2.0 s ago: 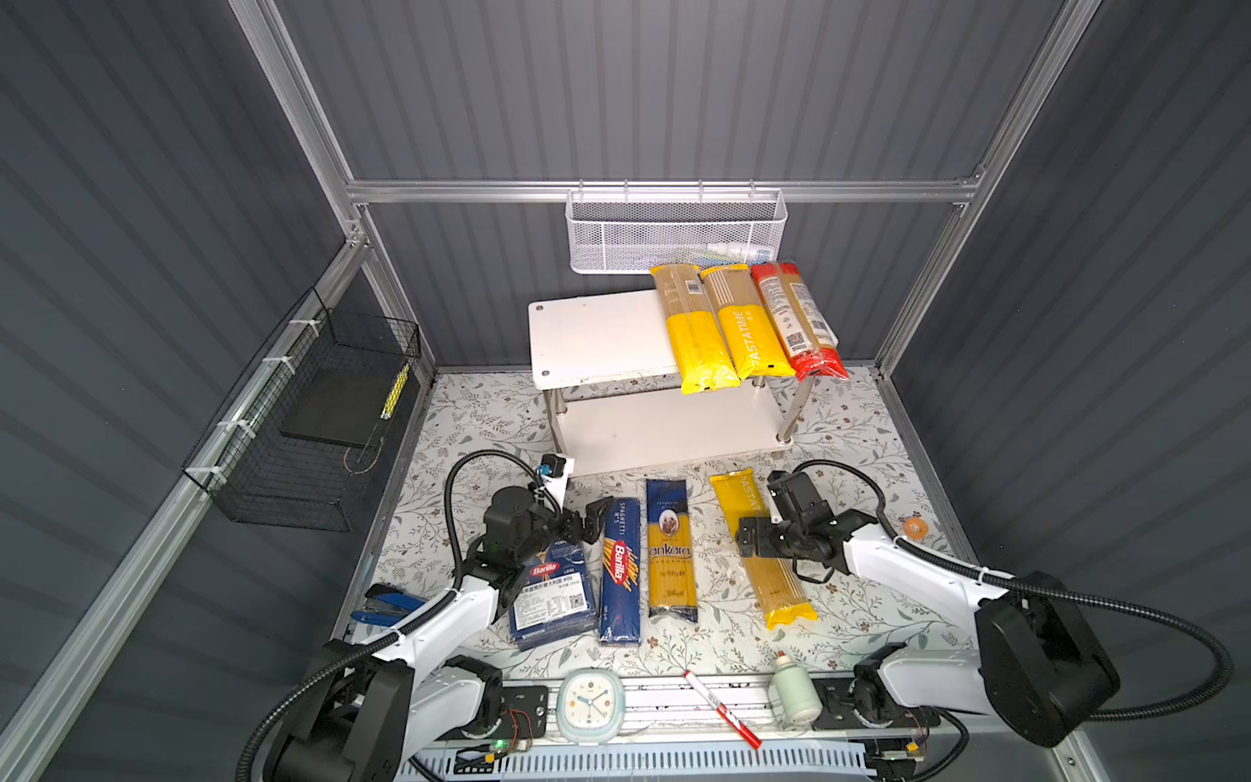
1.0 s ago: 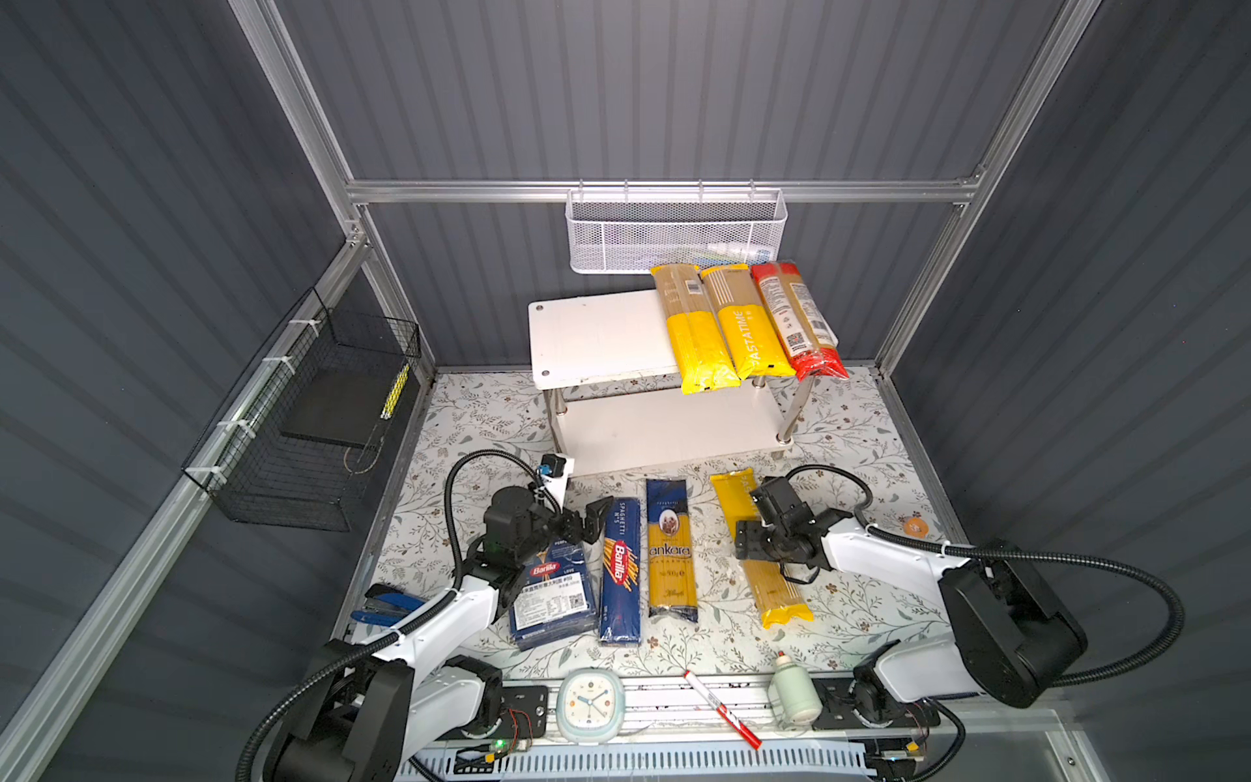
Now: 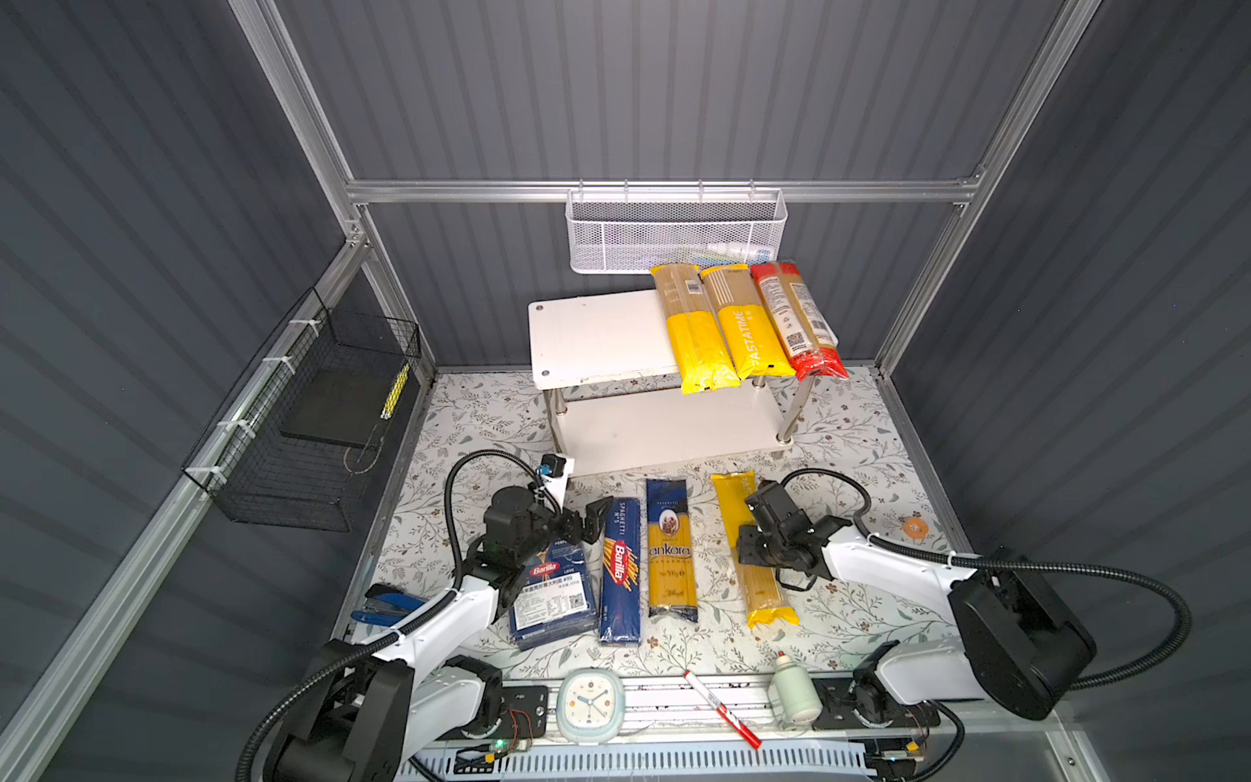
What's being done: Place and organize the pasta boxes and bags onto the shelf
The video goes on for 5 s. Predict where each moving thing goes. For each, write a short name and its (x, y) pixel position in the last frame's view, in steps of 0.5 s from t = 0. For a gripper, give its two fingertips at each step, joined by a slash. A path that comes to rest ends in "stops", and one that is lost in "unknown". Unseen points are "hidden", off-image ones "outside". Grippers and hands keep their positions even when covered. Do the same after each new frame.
yellow spaghetti bag: (753, 547) (753, 545) (749, 549) (749, 551) (749, 551) (749, 551) (749, 551) (749, 554) (739, 543) (715, 523) (684, 502)
left gripper: (612, 499)/(581, 497) (610, 497)/(579, 495) (606, 494)/(574, 492) (598, 491)/(566, 490) (591, 489)/(558, 489) (588, 491)/(555, 491) (588, 491)/(554, 491) (587, 493)/(552, 493) (585, 495)/(549, 495) stops
right gripper: (741, 553)/(768, 549) (743, 551)/(766, 547) (737, 546)/(766, 542) (730, 549)/(771, 545) (732, 563)/(773, 556) (723, 567)/(770, 559) (727, 564)/(769, 558) (735, 564)/(766, 560) (731, 553)/(755, 548) (708, 532)/(732, 525) (678, 510)/(704, 500)

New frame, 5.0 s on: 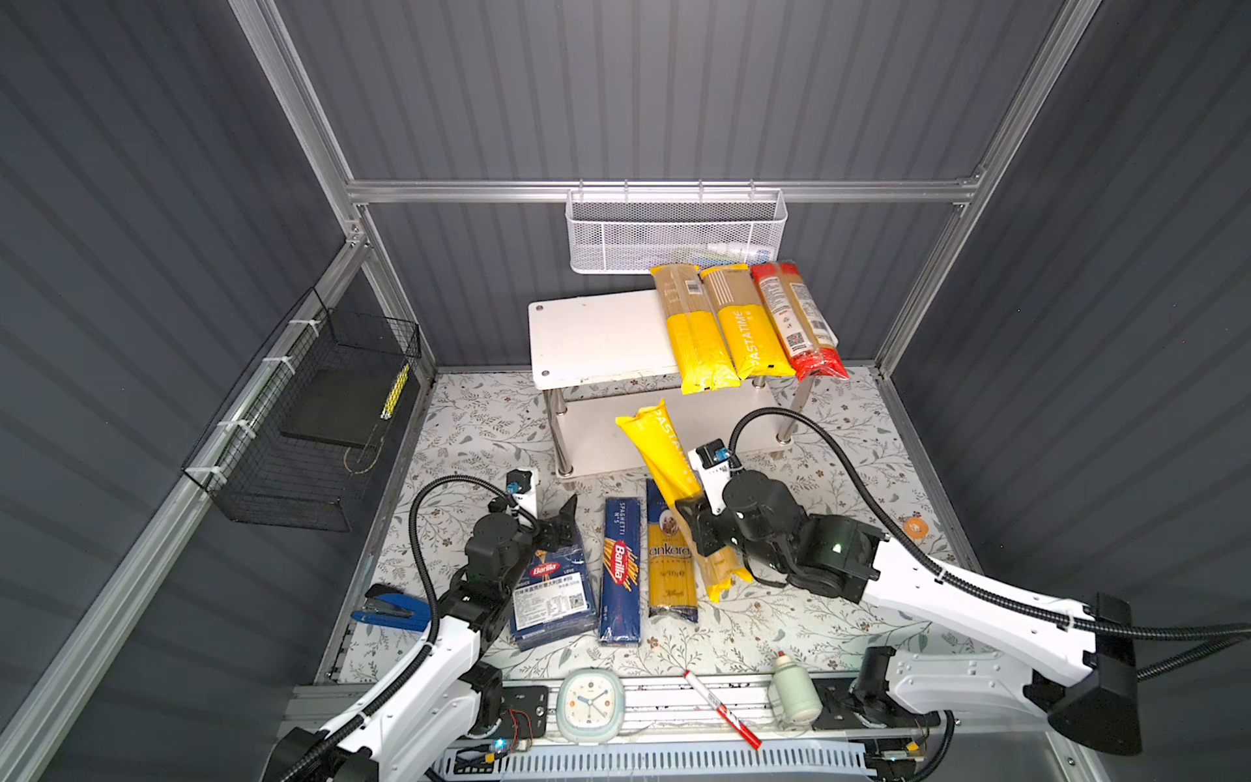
yellow spaghetti bag: (684, 502) (663, 476) (647, 433) (635, 377) (630, 341) (629, 328) (629, 319) (629, 317) (631, 323) (630, 335) (629, 342)
right gripper: (678, 510)/(704, 500) (657, 486)/(682, 476) (642, 445)/(667, 436) (632, 389)/(658, 381) (628, 353)/(653, 345) (627, 342)/(652, 334) (626, 334)/(651, 326) (622, 326)/(649, 320) (625, 323)/(652, 317) (630, 328)/(664, 321) (647, 366)/(684, 358)

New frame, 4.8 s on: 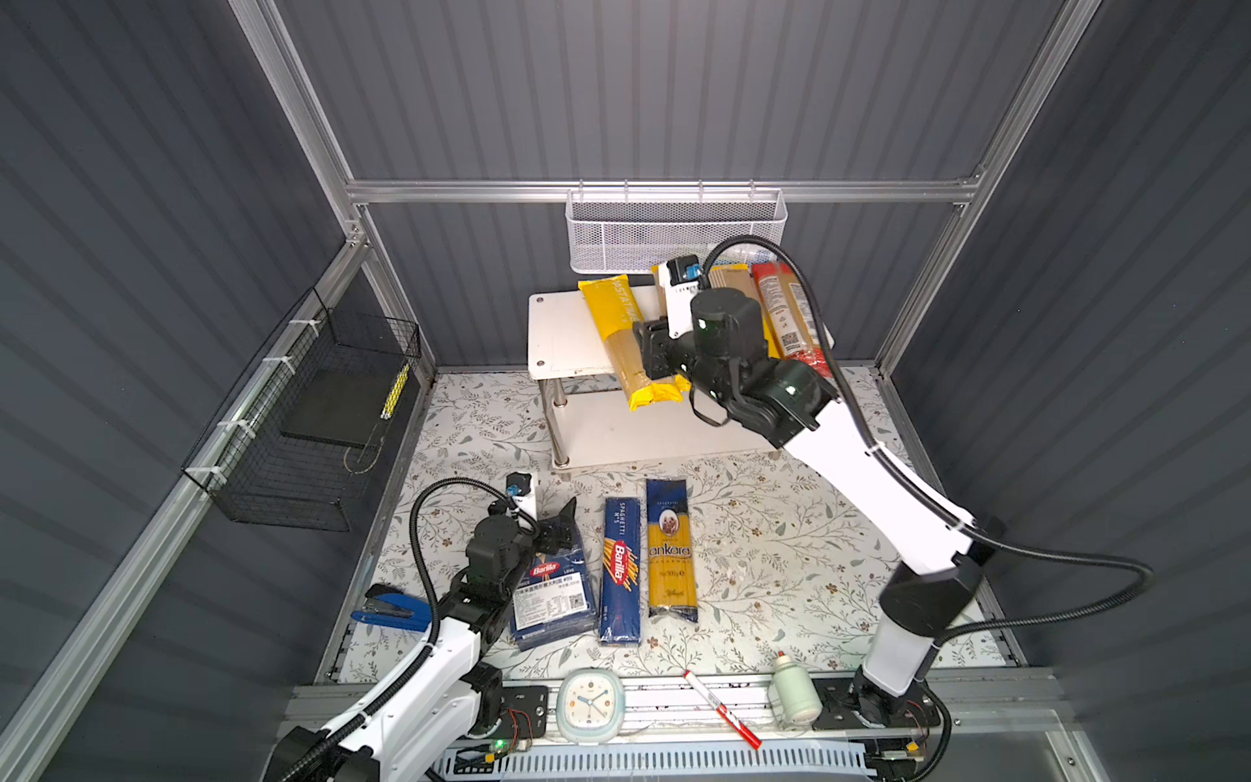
right gripper: (633, 332)/(672, 325) (667, 416)/(702, 409) (639, 414)/(672, 407) (623, 393)/(657, 385) (617, 398)/(649, 388) (646, 468)/(679, 457) (667, 526)/(702, 514) (663, 539)/(699, 530) (659, 553)/(696, 545) (651, 559)/(695, 552) (641, 561)/(690, 555)

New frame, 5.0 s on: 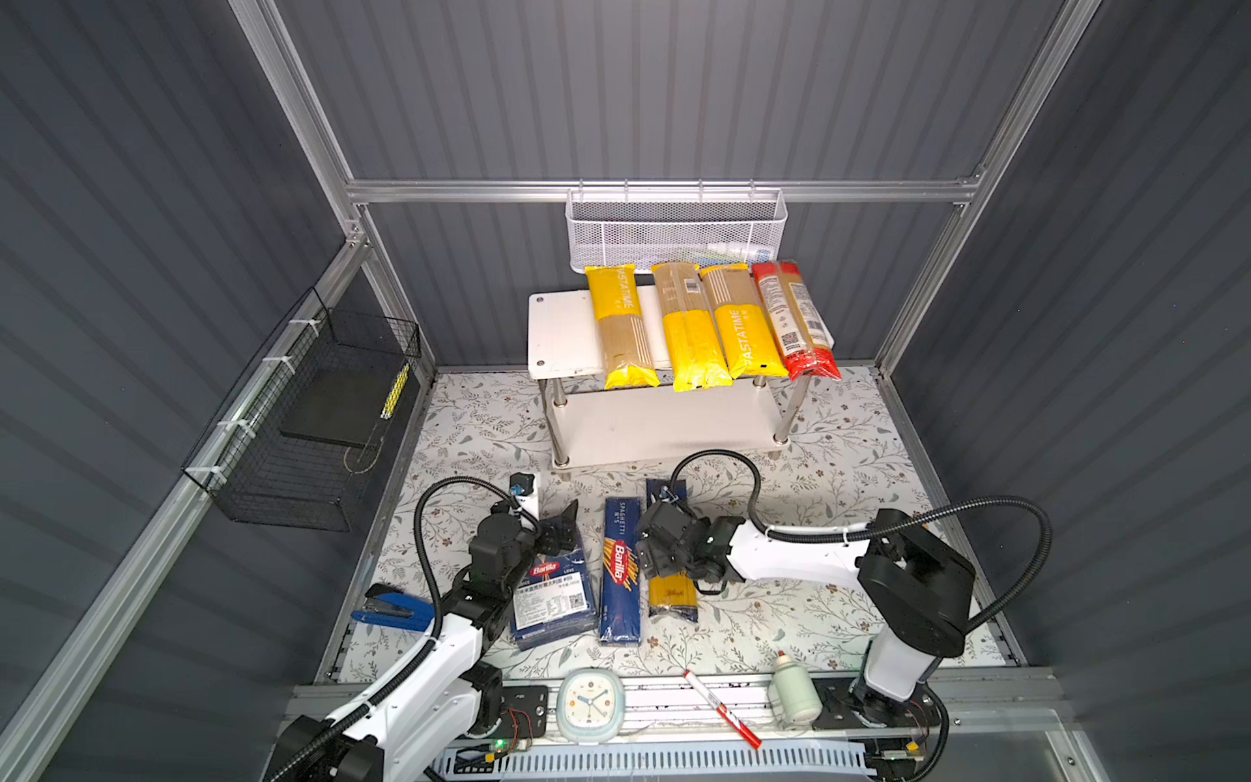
navy and gold Ankara spaghetti bag: (670, 549) (670, 549) (670, 549) (679, 550) (688, 551) (688, 551) (688, 551) (688, 551) (688, 551) (701, 538) (715, 525)
right gripper: (641, 561)/(690, 555) (647, 561)/(692, 555) (649, 565)/(694, 559) (661, 571)/(703, 562) (672, 577)/(711, 565) (669, 578)/(713, 567) (672, 577)/(712, 567) (677, 575)/(710, 567) (682, 573)/(708, 567) (696, 559)/(721, 553) (711, 544)/(734, 539)

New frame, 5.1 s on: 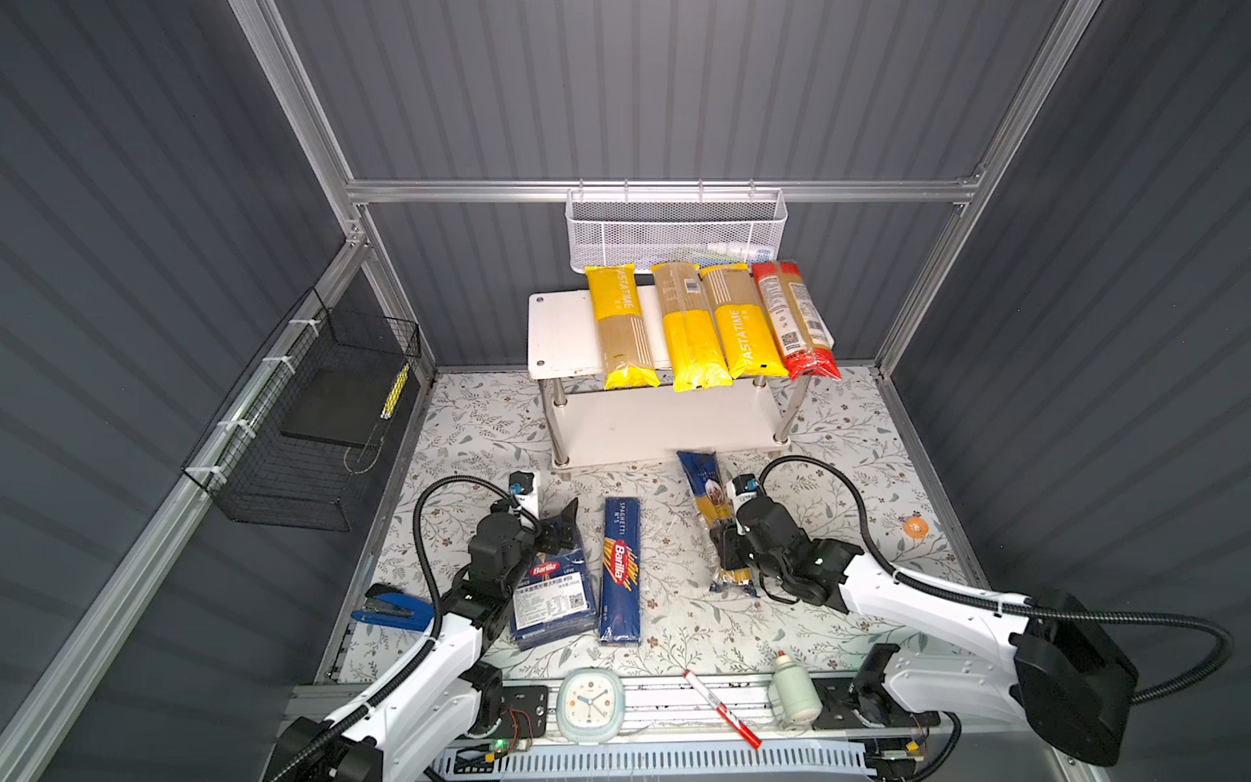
navy and gold Ankara spaghetti bag: (717, 522) (744, 502) (752, 474) (756, 453) (753, 440) (751, 426) stops
right gripper: (713, 542)/(737, 536) (739, 518)/(762, 512) (746, 490)/(769, 484) (752, 466)/(773, 462) (747, 452)/(769, 448) (743, 438)/(764, 434) (737, 425)/(764, 426) (731, 413)/(764, 418) (746, 469)/(774, 467) (745, 489)/(764, 485) (733, 485)/(751, 481)

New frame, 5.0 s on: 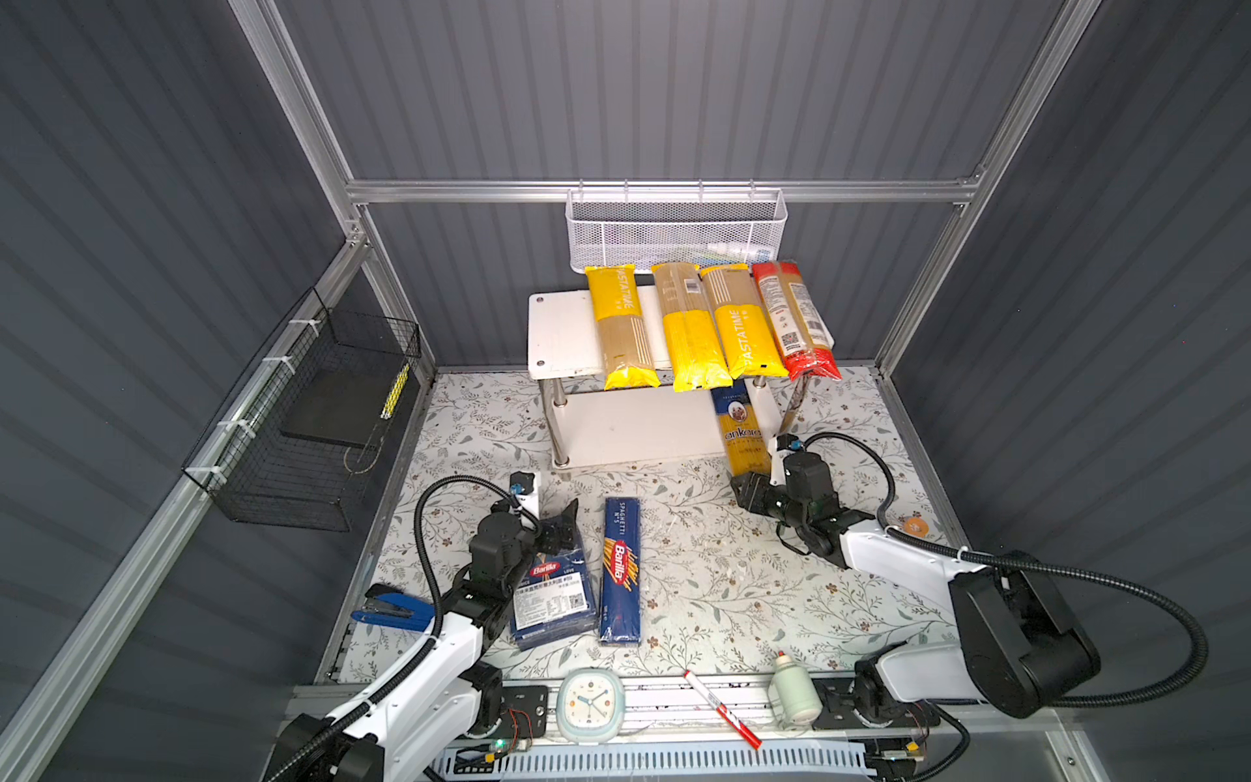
right gripper: (733, 485)/(751, 481) (729, 473)/(747, 469) (723, 461)/(744, 457) (706, 475)/(741, 469) (659, 528)/(696, 518) (612, 559)/(651, 549) (610, 569)/(648, 558) (617, 573)/(652, 561) (615, 571)/(657, 561) (614, 577)/(661, 566) (614, 585)/(663, 573)

